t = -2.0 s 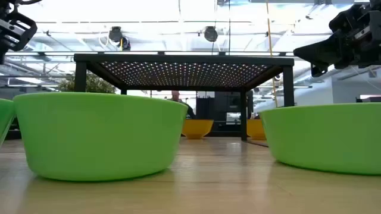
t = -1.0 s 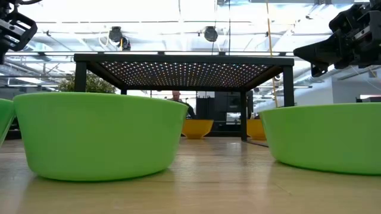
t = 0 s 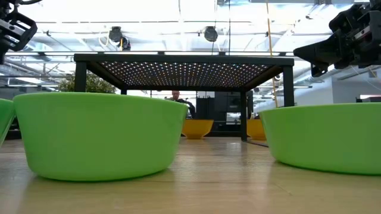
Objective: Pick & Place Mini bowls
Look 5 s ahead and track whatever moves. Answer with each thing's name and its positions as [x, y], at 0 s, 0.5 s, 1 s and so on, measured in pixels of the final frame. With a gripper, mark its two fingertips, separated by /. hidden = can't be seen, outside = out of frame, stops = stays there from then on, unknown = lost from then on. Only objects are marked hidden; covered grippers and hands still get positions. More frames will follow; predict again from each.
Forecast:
robot's right gripper: [296, 54]/[296, 54] [296, 54]/[296, 54] [296, 54]/[296, 54] [296, 54]/[296, 54] [296, 54]/[296, 54] [296, 54]/[296, 54] [296, 54]/[296, 54] [296, 54]/[296, 54] [296, 54]/[296, 54] [297, 28]/[297, 28] [295, 30]/[295, 30]

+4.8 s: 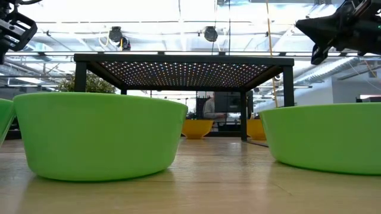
yellow mini bowl: [261, 129] [261, 129] [261, 129] [261, 129] [261, 129] [260, 121] [259, 111] [258, 102] [250, 10] [238, 6] [243, 31]
robot's right gripper: [297, 27]/[297, 27] [285, 47]/[287, 50] [266, 79]/[274, 81] [271, 104]/[280, 106] [272, 113]/[281, 115] [274, 121]/[281, 123] [272, 119]/[272, 119] [265, 87]/[265, 87] [249, 13]/[249, 13] [240, 20]/[240, 20] [242, 42]/[242, 42]

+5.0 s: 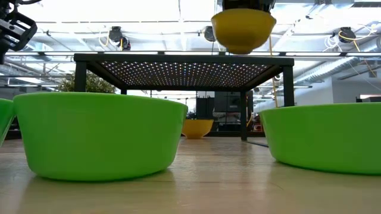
yellow mini bowl: [243, 31] [237, 46] [232, 55] stops
black perforated metal rack: [184, 98] [179, 98] [175, 97] stops
robot's right gripper: [242, 42]/[242, 42] [239, 54]/[239, 54] [234, 60]/[235, 62] [227, 43]/[229, 46] [218, 57]/[222, 61] [208, 74]/[212, 77] [209, 96]/[213, 98] [210, 110]/[213, 111] [210, 115]/[214, 116] [207, 114]/[209, 115] [208, 113]/[208, 113]

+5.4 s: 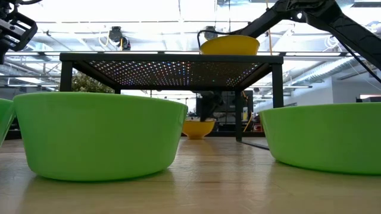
yellow mini bowl: [196, 128] [208, 127] [234, 124] [263, 124] [288, 119] [285, 117] [257, 84] [228, 44] [217, 8] hidden [190, 0]
robot's right gripper: [213, 115]/[213, 115] [225, 112]/[225, 112] [255, 106]/[255, 106] [296, 112]/[296, 112] [307, 106]/[307, 106] [302, 101]/[302, 101] [268, 78]/[268, 78] [241, 45]/[241, 45] outside outside outside

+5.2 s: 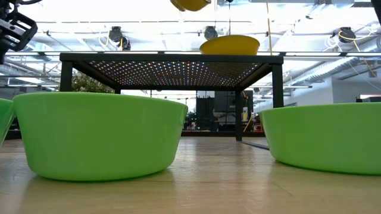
yellow mini bowl: [190, 0] [216, 0] [229, 5] [233, 19] [231, 24] [229, 26] [227, 27] [226, 29] [227, 41] [226, 47] [230, 47]
robot's right gripper: outside [231, 2]/[231, 2] [239, 5]/[239, 5] [242, 24]/[242, 24] [244, 24]/[244, 24] [239, 26]/[239, 26] [236, 26]/[236, 26] [236, 26]/[236, 26] [239, 37]/[239, 37] [237, 39]/[236, 41] [236, 37]/[235, 40]

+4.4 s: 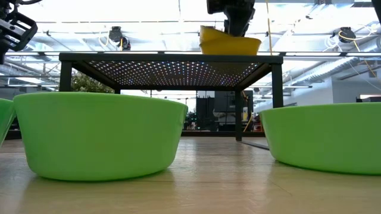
robot's left gripper: outside outside outside outside outside outside outside outside outside outside [49, 2]/outside
robot's right gripper: [237, 39]/[236, 40] [237, 41]/[237, 43] [234, 18]/[232, 23] [244, 31]/[240, 35] [235, 22]/[232, 25] [229, 41]/[229, 41] outside [249, 2]/[249, 2] outside outside outside

